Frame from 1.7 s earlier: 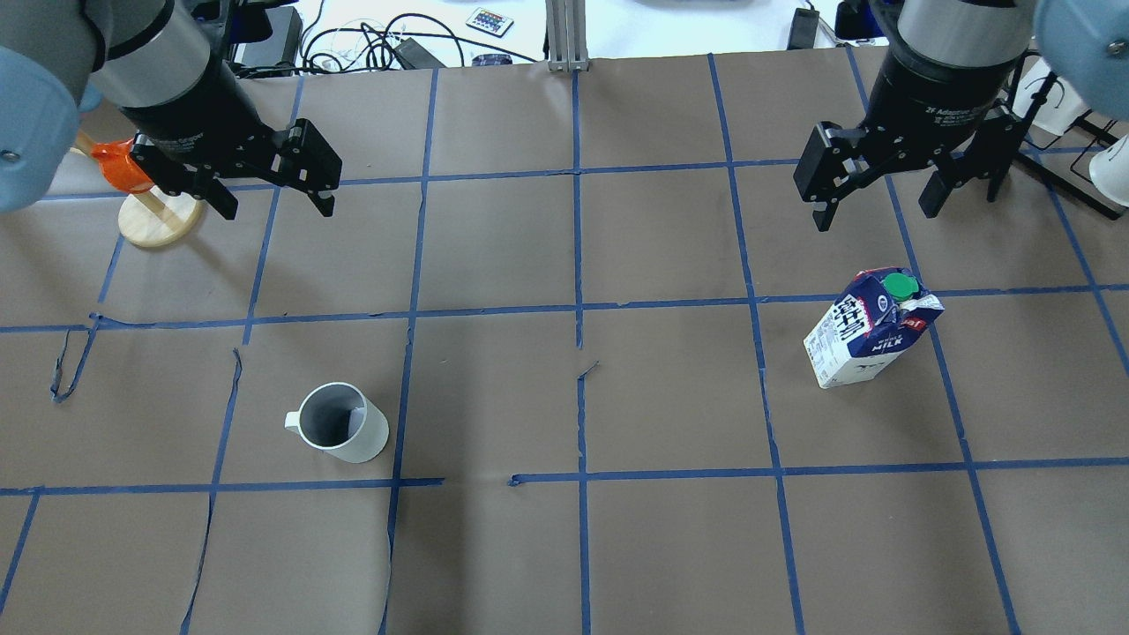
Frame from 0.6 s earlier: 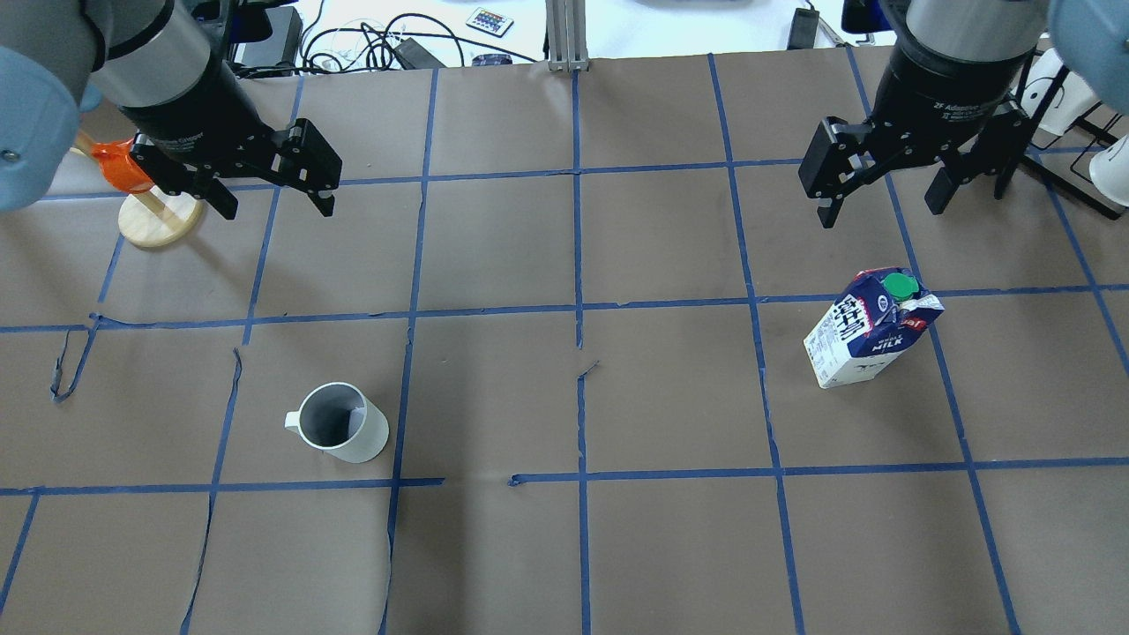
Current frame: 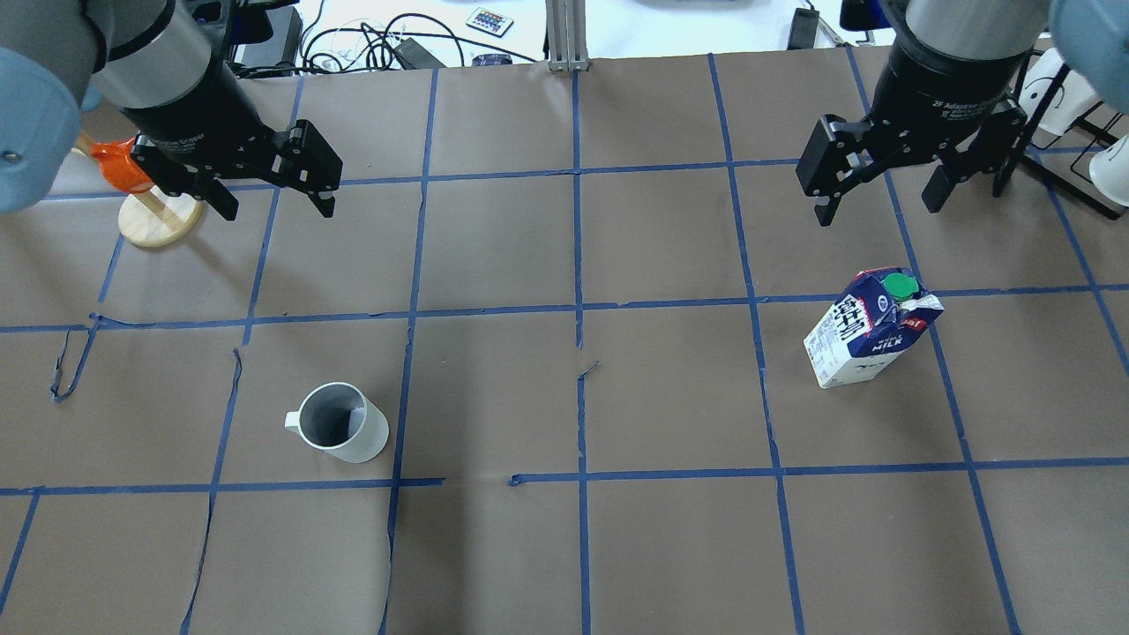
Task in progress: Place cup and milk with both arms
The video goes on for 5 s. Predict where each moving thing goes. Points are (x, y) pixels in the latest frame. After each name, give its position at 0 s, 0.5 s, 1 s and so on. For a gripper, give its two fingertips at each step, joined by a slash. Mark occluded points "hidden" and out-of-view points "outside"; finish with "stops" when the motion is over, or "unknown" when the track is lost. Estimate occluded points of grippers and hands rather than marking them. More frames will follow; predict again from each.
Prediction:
robot's left gripper: (238, 215)/(327, 210) (239, 215)/(327, 210) (239, 215)/(327, 210) (239, 215)/(327, 210) (241, 221)/(329, 216) (259, 274)/(344, 270) (300, 351)/(375, 350) (329, 397)/(396, 396) (338, 404)/(393, 403) (330, 406)/(395, 402) (329, 417)/(396, 403)
robot's right gripper: (825, 220)/(923, 208) (819, 214)/(919, 203) (814, 215)/(914, 204) (817, 219)/(915, 209) (863, 213)/(953, 202) (873, 232)/(954, 220) (854, 277)/(929, 267) (852, 295)/(925, 286) (863, 303)/(931, 297) (864, 304)/(928, 299) (877, 303)/(908, 301)

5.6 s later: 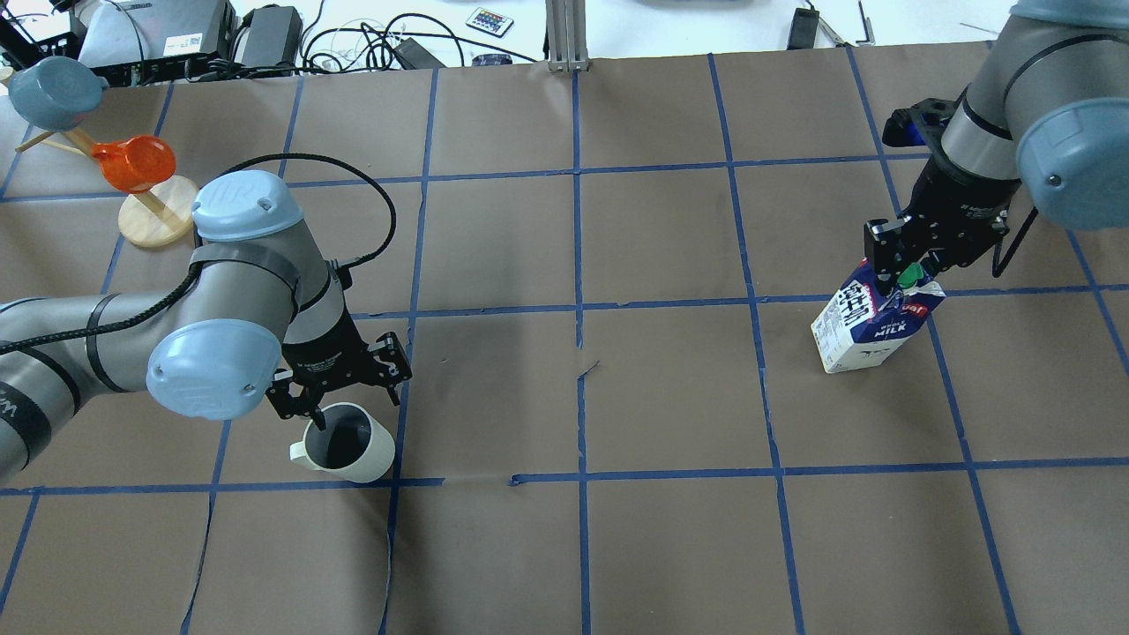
white mug: (348, 443) (346, 443) (339, 441) (367, 417) (457, 399) (555, 433) (586, 461) stops
blue and white milk carton: (873, 317) (877, 309) (880, 296) (876, 290) (872, 284) (866, 279) (838, 284) (779, 318) (722, 352) (669, 389) (659, 420)
robot's left gripper: (327, 427)/(394, 401) (331, 437)/(395, 405) (363, 428)/(374, 422) (398, 382)/(401, 380) (534, 366)/(536, 364) (609, 408)/(611, 405) (603, 437)/(610, 428) (548, 381)/(592, 334) (427, 293)/(502, 265) (286, 256)/(370, 252) (231, 246)/(318, 248)
robot's right gripper: (881, 289)/(912, 286) (884, 283)/(915, 281) (886, 273)/(918, 270) (882, 260)/(914, 259) (880, 253)/(912, 252) (874, 250)/(906, 250) (834, 258)/(866, 258) (794, 283)/(826, 282) (702, 326)/(737, 328) (643, 377)/(678, 381) (643, 398)/(678, 402)

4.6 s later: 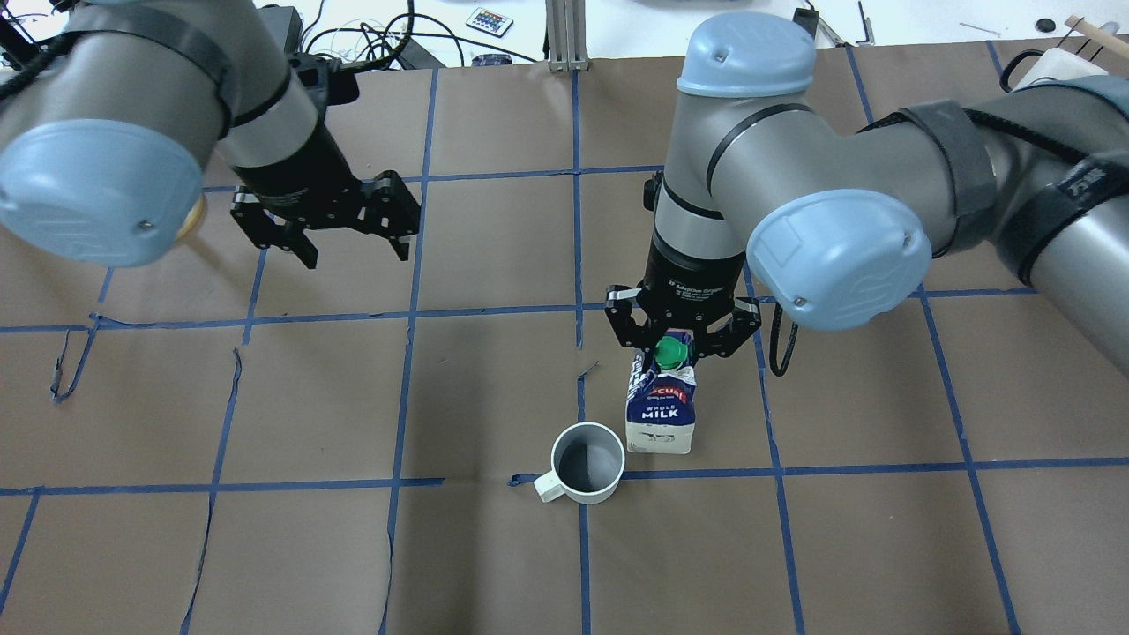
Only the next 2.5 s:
blue and white milk carton: (661, 395) (658, 424) (658, 437) stops
robot's left gripper: (271, 254)/(355, 251) (229, 244)/(316, 245) (214, 230)/(308, 234) (258, 225)/(349, 228) (261, 225)/(353, 218) (259, 223)/(351, 214)
robot's right gripper: (641, 382)/(676, 386) (643, 400)/(677, 404) (644, 413)/(679, 416) (633, 404)/(701, 410) (637, 337)/(724, 344) (697, 242)/(788, 239)

